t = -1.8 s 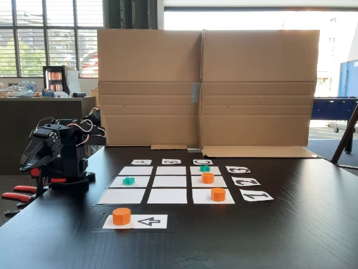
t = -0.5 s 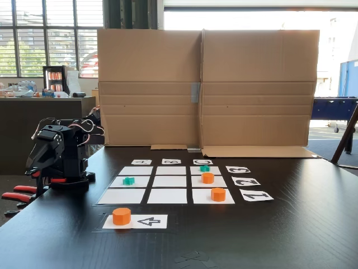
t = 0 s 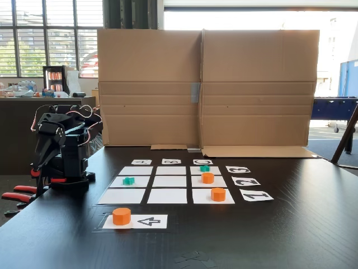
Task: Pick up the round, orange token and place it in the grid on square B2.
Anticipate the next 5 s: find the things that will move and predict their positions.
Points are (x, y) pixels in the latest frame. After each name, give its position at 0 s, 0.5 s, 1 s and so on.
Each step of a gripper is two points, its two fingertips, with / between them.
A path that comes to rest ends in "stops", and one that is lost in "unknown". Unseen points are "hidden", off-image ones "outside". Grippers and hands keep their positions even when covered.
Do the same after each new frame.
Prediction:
round orange token: (121, 216) (121, 216) (121, 216) (121, 216) (121, 216) (121, 216) (121, 216) (121, 217) (121, 217) (120, 213) (113, 191)
black robot gripper: (34, 173)/(35, 169) (40, 161)/(35, 145) (57, 172)/(58, 154) (74, 183)/(81, 162) (92, 195)/(108, 178) (107, 206)/(134, 195) (114, 212)/(144, 205) (115, 216)/(136, 216) (116, 218)/(125, 226) (115, 214)/(123, 222) (109, 192)/(116, 198)

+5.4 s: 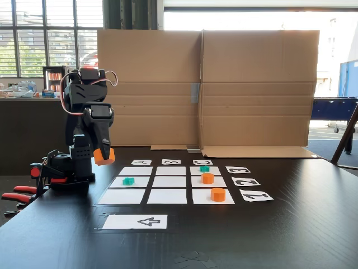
round orange token: (104, 156) (115, 142) (156, 138) (169, 149) (167, 170) (166, 177) stops
black robot gripper: (102, 157)/(106, 159) (111, 145)/(119, 143) (150, 144)/(164, 138) (163, 154)/(177, 152) (161, 173)/(174, 174) (158, 180)/(184, 181) (157, 169)/(190, 158) (136, 142)/(152, 133) (67, 138)/(68, 134) (29, 152)/(29, 148) (27, 165)/(28, 161)

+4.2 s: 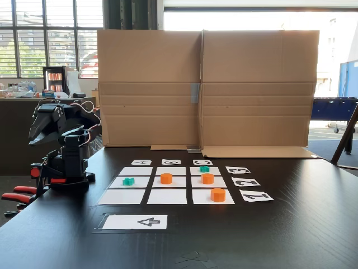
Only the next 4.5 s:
black robot gripper: (30, 144)/(30, 141) (28, 157)/(29, 153) (26, 170)/(27, 166) (26, 175)/(26, 171) stops

